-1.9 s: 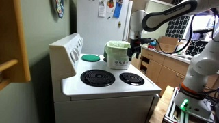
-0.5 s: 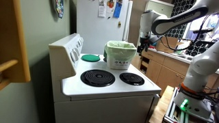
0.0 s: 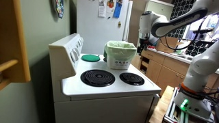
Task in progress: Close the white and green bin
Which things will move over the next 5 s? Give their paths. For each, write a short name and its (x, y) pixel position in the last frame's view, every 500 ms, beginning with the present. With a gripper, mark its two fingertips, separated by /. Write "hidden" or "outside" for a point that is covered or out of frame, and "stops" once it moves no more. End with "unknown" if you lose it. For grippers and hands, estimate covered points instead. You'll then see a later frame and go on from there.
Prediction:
gripper: (145, 50)/(140, 55) (140, 50)/(136, 55) (139, 50)/(136, 54) (141, 51)/(138, 54) (138, 49)/(135, 52) (137, 50)/(135, 53) (136, 49)/(134, 51) (134, 51)/(132, 53) (133, 52)/(131, 53) (131, 52)/(129, 54) (129, 53)/(127, 54)

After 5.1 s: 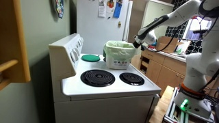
gripper: (129, 53)/(127, 55) (128, 52)/(126, 54) (126, 49)/(123, 50) (125, 47)/(122, 48) (125, 49)/(122, 50) (123, 46)/(119, 47) (121, 45)/(117, 46) (122, 47)/(118, 48) (124, 51)/(120, 51) (125, 50)/(121, 50) (129, 55)/(124, 53)

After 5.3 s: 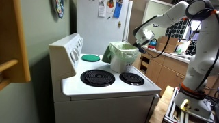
gripper: (130, 53)/(125, 51) (129, 51)/(125, 47) (129, 49)/(125, 44) (128, 51)/(123, 46) (128, 53)/(122, 48) (125, 53)/(120, 49) (123, 54)/(119, 51) (122, 53)/(119, 51) (121, 52)/(120, 51) (120, 51)/(119, 50) (119, 48)/(118, 48)

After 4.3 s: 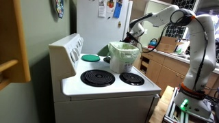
white bin with green lid: (120, 57) (119, 56) (119, 54) (119, 54) (119, 53) (119, 53) (118, 50) (118, 49) (116, 47) stops
gripper: (120, 51)/(119, 50) (119, 49)/(118, 48) (118, 46)/(118, 46) (118, 44)/(118, 43) (118, 43)/(118, 42) (118, 40)/(117, 39) (118, 36)/(117, 35) (118, 36)/(117, 35) (116, 31)/(115, 31) (115, 29)/(114, 29) (118, 32)/(117, 32)

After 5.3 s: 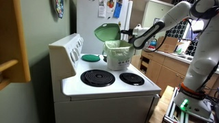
white bin with green lid: (115, 47) (115, 47) (114, 45) (112, 43) (108, 44) (107, 46) (107, 49) (107, 49) (107, 50) (107, 52) (107, 53)
gripper: (119, 32)/(118, 32) (120, 32)/(119, 32) (120, 31)/(119, 31) (119, 30)/(118, 30) (118, 33)/(118, 34) (118, 35)/(117, 36) (119, 37)/(118, 39) (122, 35)/(119, 40) (123, 37)/(121, 41) stops

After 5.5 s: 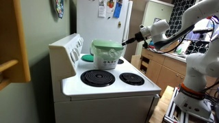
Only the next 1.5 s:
gripper: (124, 44)/(122, 45) (124, 45)/(121, 44) (128, 31)/(124, 27) (129, 26)/(126, 21)

